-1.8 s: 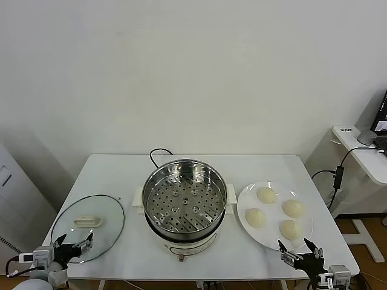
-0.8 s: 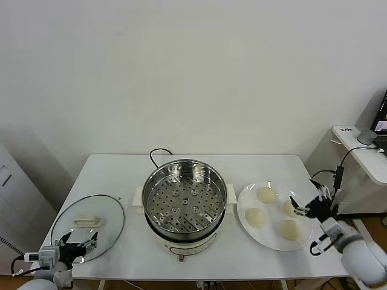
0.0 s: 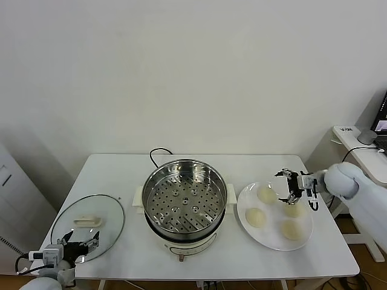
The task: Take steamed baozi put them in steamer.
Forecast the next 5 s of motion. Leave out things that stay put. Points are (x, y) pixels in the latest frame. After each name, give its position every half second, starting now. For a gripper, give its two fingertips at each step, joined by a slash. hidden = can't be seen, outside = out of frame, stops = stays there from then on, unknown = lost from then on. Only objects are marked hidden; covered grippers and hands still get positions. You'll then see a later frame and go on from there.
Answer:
white baozi: (267, 195) (267, 195) (267, 195) (266, 195) (265, 182) (227, 155) (201, 161) (187, 174) (186, 181) (183, 182) (183, 182)
robot's right gripper: (277, 178)/(280, 199) (270, 181)/(277, 202) (265, 185)/(272, 204) (267, 190)/(270, 202) (261, 176)/(265, 186) (222, 147)/(229, 157) (184, 162)/(195, 167) (183, 177)/(195, 178) (179, 184)/(192, 185) (175, 180)/(198, 182) (204, 163)/(227, 170)

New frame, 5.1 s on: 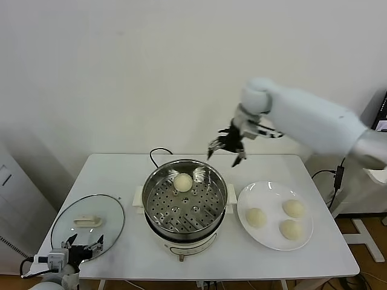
white baozi: (256, 217) (256, 217) (256, 217) (256, 217) (256, 217) (258, 219) (262, 192) (232, 167) (191, 168) (175, 185) (166, 195)
robot's right gripper: (214, 161)/(237, 170) (257, 171)/(273, 191) (262, 193)/(273, 214) (256, 205)/(265, 225) (255, 212)/(261, 226) (259, 214)/(263, 225) (262, 187)/(266, 198) (231, 160)/(233, 172) (191, 164)/(192, 175) (173, 182)/(173, 194) (169, 192)/(169, 203)

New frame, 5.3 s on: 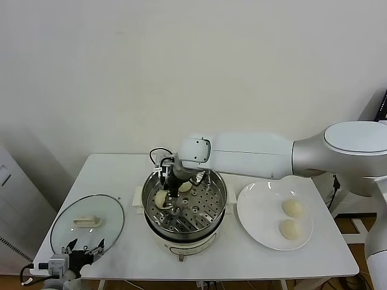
white baozi: (291, 230) (291, 230) (291, 230) (291, 230) (291, 230) (291, 230) (291, 229) (288, 221) (265, 205) (218, 192) (177, 185)
robot's right gripper: (168, 193)/(168, 207) (176, 179)/(175, 201) (233, 163)/(236, 185) (278, 184)/(286, 207) (291, 202)/(303, 224) (290, 214)/(302, 235) (288, 222)/(298, 239) (287, 224)/(293, 236) (266, 184)/(273, 195) (206, 156)/(216, 166) (171, 183)/(185, 189)

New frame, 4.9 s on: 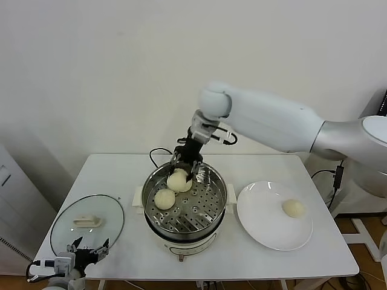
white baozi: (177, 181) (179, 208) (183, 220) stops
white baozi: (293, 208) (293, 208) (293, 208) (293, 208) (293, 208) (293, 208) (293, 208) (293, 208) (293, 208) (294, 209) (297, 200)
robot's right gripper: (173, 178)/(186, 185) (174, 211)/(189, 212) (176, 222)/(191, 220) (173, 223)/(196, 218) (179, 195)/(205, 195) (233, 160)/(254, 173) (280, 170)/(297, 189) (289, 188)/(303, 207) (290, 197)/(302, 216) (293, 205)/(299, 215) (297, 202)/(302, 210)

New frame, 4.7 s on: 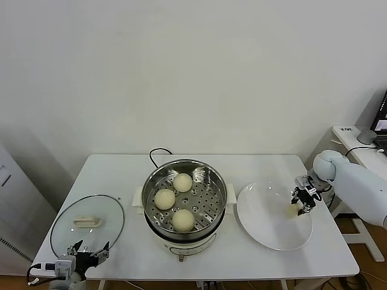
white baozi: (295, 210) (298, 195) (276, 172) (240, 166) (212, 178) (208, 189) (206, 195) stops
robot's left gripper: (82, 242)/(107, 243) (82, 241)/(107, 242) (83, 241)/(108, 242) (85, 241)/(110, 242) (86, 240)/(111, 241) (86, 242)/(110, 242) (86, 242)/(111, 243) (84, 241)/(109, 241) (83, 235)/(108, 235) (84, 224)/(110, 224) (84, 216)/(109, 217)
robot's right gripper: (294, 207)/(299, 215) (298, 194)/(302, 203) (281, 171)/(285, 180) (243, 162)/(245, 172) (217, 173)/(218, 183) (211, 185)/(211, 195) (210, 188)/(210, 205) (212, 169)/(209, 191) (230, 142)/(221, 159) (254, 131)/(237, 141) (298, 158)/(278, 161)

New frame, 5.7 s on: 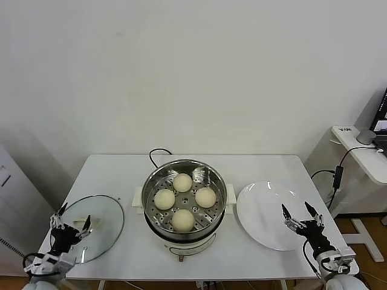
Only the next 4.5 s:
glass lid with cream handle: (88, 228) (88, 228) (88, 228) (88, 228) (88, 228) (85, 226) (73, 207) (80, 185) (108, 177) (138, 181)
robot's left gripper: (67, 206)/(91, 215) (68, 206)/(81, 220) (75, 214)/(81, 228) (76, 209)/(81, 222) (81, 206)/(86, 219) (84, 208)/(86, 213) (74, 196)/(75, 197) (71, 170)/(72, 171) (99, 156)/(99, 158) (135, 161)/(135, 162)
robot's right gripper: (308, 202)/(286, 203) (306, 208)/(285, 209) (305, 213)/(284, 213) (303, 215)/(282, 215) (304, 213)/(282, 214) (304, 212)/(282, 212) (304, 212)/(282, 212) (303, 208)/(282, 209) stops

